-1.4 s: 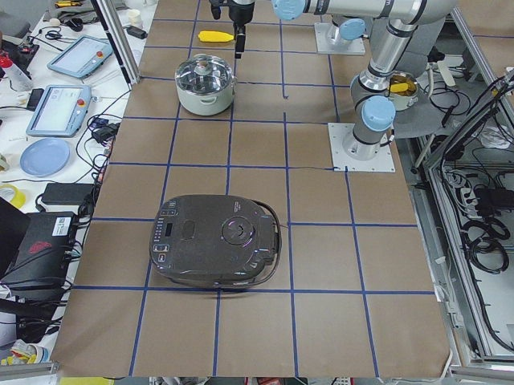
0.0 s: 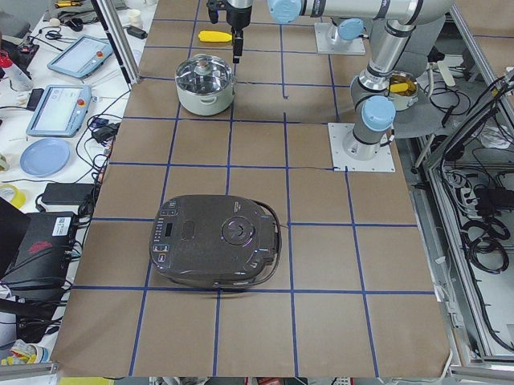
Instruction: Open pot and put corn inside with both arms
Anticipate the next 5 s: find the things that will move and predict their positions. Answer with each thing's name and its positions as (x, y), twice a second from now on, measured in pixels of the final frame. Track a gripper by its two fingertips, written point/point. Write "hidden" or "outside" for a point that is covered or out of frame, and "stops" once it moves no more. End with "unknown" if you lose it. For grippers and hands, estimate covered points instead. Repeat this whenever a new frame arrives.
glass pot lid: (204, 73) (204, 73) (204, 73) (204, 73) (204, 73) (203, 74) (199, 79) (194, 83) (198, 101) (205, 127) (213, 152)
yellow corn cob: (216, 36) (216, 36) (216, 36) (216, 36) (216, 36) (216, 36) hidden hidden hidden hidden (200, 38)
robot's left gripper: (236, 65)/(234, 49) (220, 83)/(219, 68) (201, 82)/(199, 67) (199, 75)/(198, 60) (203, 74)/(203, 61) (205, 75)/(205, 64) (205, 74)/(205, 67) (197, 76)/(198, 69) (191, 104)/(193, 96) (194, 146)/(198, 137) (210, 167)/(214, 158)
robot's right gripper: (210, 5)/outside (208, 17)/(209, 6) (209, 34)/(210, 24) (209, 39)/(210, 28) (210, 42)/(210, 33) (211, 45)/(211, 36) (211, 46)/(211, 37) (210, 44)/(210, 38) (207, 36)/(208, 32) (202, 23)/(203, 19) (197, 33)/(197, 29)

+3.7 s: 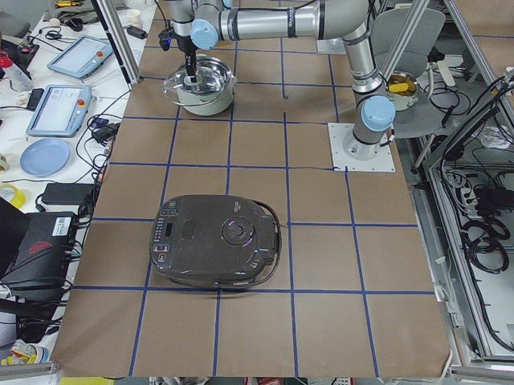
glass pot lid: (193, 85) (200, 111) (208, 136) (216, 162) (218, 165) stops
yellow corn cob: hidden hidden hidden (200, 38) (203, 52) (206, 68) (207, 77) (205, 81) (205, 84) stops
robot's left gripper: (195, 85)/(195, 77) (192, 119)/(194, 110) (200, 157)/(204, 148) (215, 166)/(219, 157) (220, 163)/(222, 153) (221, 165)/(224, 155) (222, 166)/(225, 155) (215, 159)/(221, 142) (208, 133)/(215, 116) (215, 97)/(221, 80) (232, 64)/(233, 49)
robot's right gripper: (209, 42)/(210, 37) (206, 31)/(206, 27) (200, 23)/(201, 19) (194, 41)/(195, 37) (193, 61)/(194, 57) (199, 79)/(200, 74) (203, 86)/(203, 81) (204, 88)/(205, 83) (202, 87)/(202, 82) (201, 89)/(203, 81) (199, 80)/(202, 69)

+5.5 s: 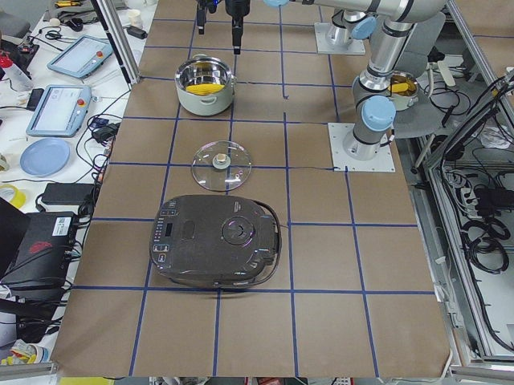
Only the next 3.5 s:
robot's right gripper: (202, 38)/(204, 28) outside outside outside outside stops

